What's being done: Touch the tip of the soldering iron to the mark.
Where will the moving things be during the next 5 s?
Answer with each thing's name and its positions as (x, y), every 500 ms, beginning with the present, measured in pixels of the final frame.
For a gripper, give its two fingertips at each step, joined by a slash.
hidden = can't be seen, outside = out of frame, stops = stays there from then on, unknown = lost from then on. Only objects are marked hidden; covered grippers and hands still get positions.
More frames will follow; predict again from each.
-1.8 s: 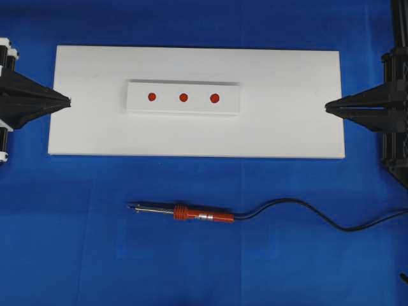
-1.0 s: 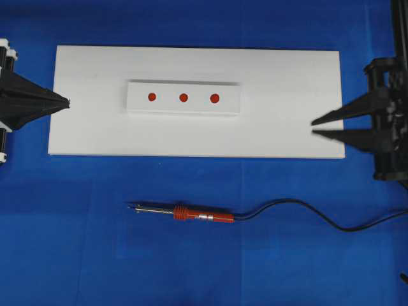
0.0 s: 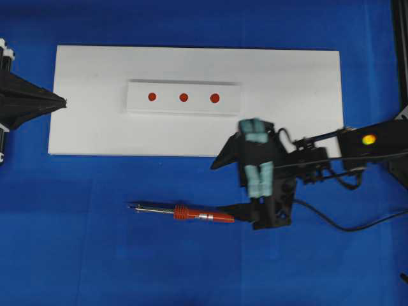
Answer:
red-handled soldering iron: (183, 213) (183, 213) (183, 213) (182, 213) (186, 211) (196, 199) (201, 197) (205, 144) (208, 87) (221, 80) (240, 83)
robot's right gripper: (218, 215)/(215, 168) (202, 228)/(204, 187) (195, 234)/(198, 197) (195, 219)/(195, 214) (198, 219)/(198, 214) (215, 207)/(215, 201) (221, 204)/(221, 197) (222, 148)/(223, 142) (226, 89)/(227, 83) (231, 84)/(232, 77) (265, 88)/(266, 82)

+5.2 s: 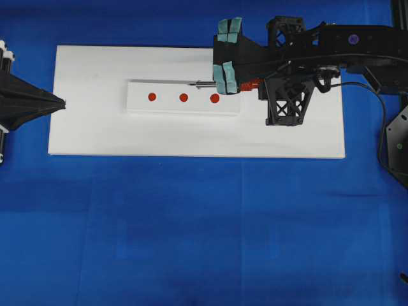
red-handled soldering iron: (249, 85) (247, 84) (236, 86) (210, 93) (205, 95) (204, 95) (203, 94) (203, 94) (203, 93) (205, 86) (208, 74)
robot's right gripper: (266, 88)/(267, 82) (263, 88)/(264, 82) (254, 89)/(255, 83) (226, 95)/(227, 89) (219, 98)/(220, 93) (219, 96)/(219, 91) (219, 96)/(219, 91) (219, 97)/(219, 91) (219, 97)/(219, 91) (221, 92)/(221, 87) (228, 72)/(229, 66)

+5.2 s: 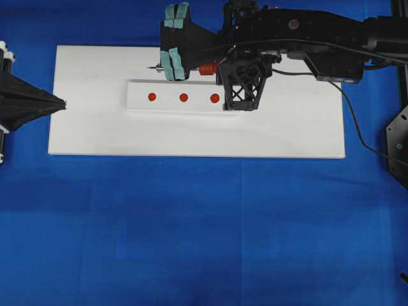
red-handled soldering iron: (209, 68) (241, 75) (266, 78) (266, 78) (254, 85) (242, 92) (235, 96) (235, 96) (235, 96) (235, 93) (234, 79)
robot's right gripper: (228, 72)/(229, 66) (259, 79)/(260, 73) (282, 82)/(283, 76) (282, 82)/(283, 76) (273, 88)/(273, 83) (252, 96)/(252, 90) (249, 99)/(250, 93) (249, 99)/(250, 93) (249, 99)/(250, 93) (249, 98)/(250, 93) (251, 78)/(252, 72)

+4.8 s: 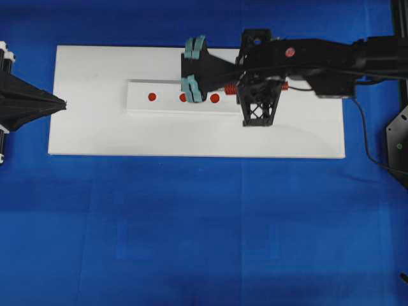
red-handled soldering iron: (233, 88) (236, 64) (254, 67) (271, 70) (289, 73) (289, 73) (279, 86) (270, 97) stops
robot's right gripper: (248, 92)/(249, 86) (254, 67)/(255, 61) (281, 72)/(282, 66) (306, 77)/(307, 71) (304, 77)/(305, 71) (304, 77)/(305, 71) (294, 88)/(295, 83) (283, 100)/(284, 95) stops

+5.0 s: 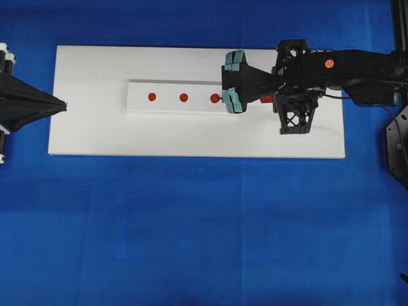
red-handled soldering iron: (268, 97) (270, 87) (272, 77) (272, 74) (271, 88) (270, 131) (270, 174) (244, 204) (205, 206) (188, 208) (181, 218)
robot's left gripper: (66, 103)/(65, 107) (66, 103)/(65, 107) (66, 103)/(65, 107) (66, 103)/(65, 107) (65, 102)/(65, 106) (64, 102)/(64, 106) (61, 101)/(61, 105) (61, 101)/(60, 105) (56, 114)/(55, 118) stops
robot's right gripper: (283, 100)/(283, 95) (282, 101)/(283, 95) (287, 82)/(287, 76) (289, 74)/(290, 68) (287, 93)/(289, 87) (289, 162)/(290, 155) (298, 207)/(299, 201) (262, 206)/(263, 199) (206, 206)/(207, 200) (203, 209)/(204, 203) (192, 223)/(193, 218)

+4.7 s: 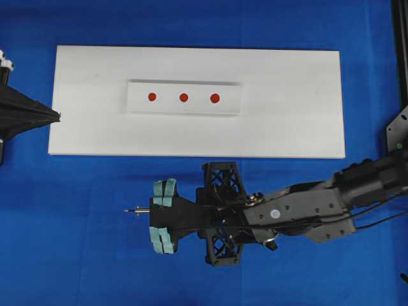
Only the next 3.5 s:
red-handled soldering iron: (186, 212) (179, 222) stops
robot's right gripper: (199, 215)/(200, 209) (191, 227)/(191, 222) (190, 227)/(191, 221) (189, 241)/(192, 204) (195, 240)/(200, 197) (210, 231)/(215, 183) (200, 169)/(209, 124) (203, 129)/(213, 85)

